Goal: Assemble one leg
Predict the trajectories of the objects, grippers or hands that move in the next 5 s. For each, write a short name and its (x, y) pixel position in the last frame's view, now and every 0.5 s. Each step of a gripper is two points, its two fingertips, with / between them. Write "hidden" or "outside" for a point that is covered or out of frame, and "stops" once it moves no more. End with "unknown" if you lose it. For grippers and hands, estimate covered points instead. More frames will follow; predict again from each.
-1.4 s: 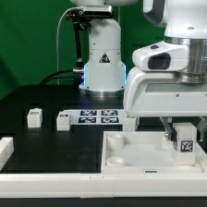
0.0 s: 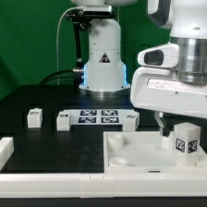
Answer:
gripper: (170, 136)/outside (167, 136)/(204, 135) (171, 138)/(197, 134) (176, 137)/(191, 135) (179, 135)/(197, 138) (187, 134)/(202, 140) (180, 133)/outside (174, 137)/outside (171, 141)/(197, 132) (173, 141)/(188, 132) (175, 139)/(184, 134)

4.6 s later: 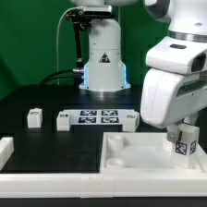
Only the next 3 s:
gripper: (174, 141)/(187, 133) (175, 139)/(184, 134) (177, 136)/(194, 136) (177, 134)/(195, 138) (164, 134)/(204, 140) stops

